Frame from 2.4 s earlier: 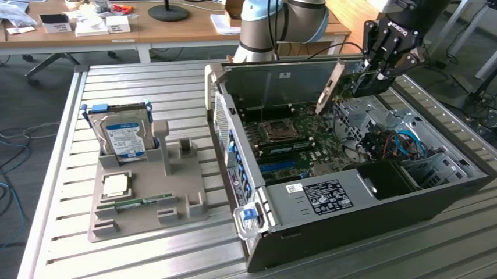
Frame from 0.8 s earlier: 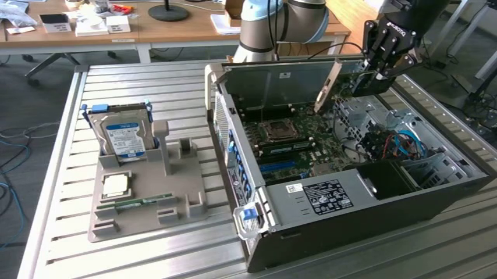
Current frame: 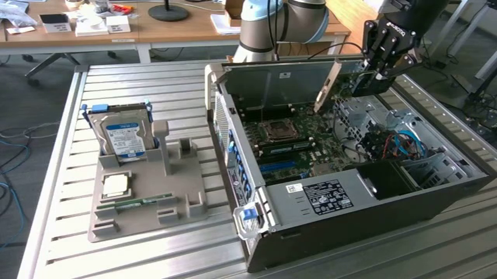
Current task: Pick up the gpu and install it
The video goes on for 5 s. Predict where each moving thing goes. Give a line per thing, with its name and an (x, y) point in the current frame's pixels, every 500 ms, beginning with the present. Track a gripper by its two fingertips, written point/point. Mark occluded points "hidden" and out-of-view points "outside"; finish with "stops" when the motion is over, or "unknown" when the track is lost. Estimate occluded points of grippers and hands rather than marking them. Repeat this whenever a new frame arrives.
graphics card with metal bracket: (353, 82) (351, 83) (348, 84) (346, 84) (343, 85) (341, 86) (339, 87) (337, 88) stops
gripper: (369, 73)/(374, 79) (368, 74)/(373, 80) (364, 74)/(369, 80) (360, 75)/(365, 81) (358, 75)/(363, 81) (357, 76)/(362, 82) (355, 77)/(359, 83) (352, 78)/(356, 85) stops

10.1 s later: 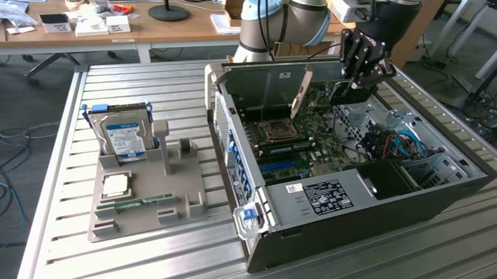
graphics card with metal bracket: (331, 94) (330, 97) (328, 100) (327, 103) (326, 106) (324, 107) (322, 108) (320, 110) (318, 111) (317, 113) (315, 116)
gripper: (346, 83)/(350, 89) (345, 85)/(349, 92) (344, 89)/(348, 95) (342, 93)/(346, 99) (341, 96)/(345, 102) (340, 97)/(344, 103) (339, 97)/(343, 104) (335, 99)/(339, 105) (333, 102)/(337, 108) (331, 105)/(335, 111) (330, 108)/(333, 115)

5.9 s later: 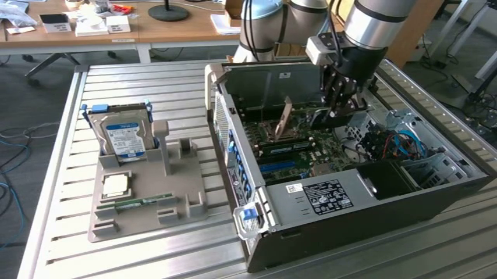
graphics card with metal bracket: (312, 119) (310, 122) (309, 124) (309, 124) (308, 125) (307, 125) (305, 126) (302, 126) (299, 127) stops
gripper: (327, 110)/(330, 116) (325, 111)/(328, 118) (324, 115)/(327, 121) (323, 115)/(327, 121) (323, 115)/(327, 121) (323, 115)/(327, 121) (320, 115)/(323, 122) (317, 116)/(320, 122) (314, 117)/(317, 123) stops

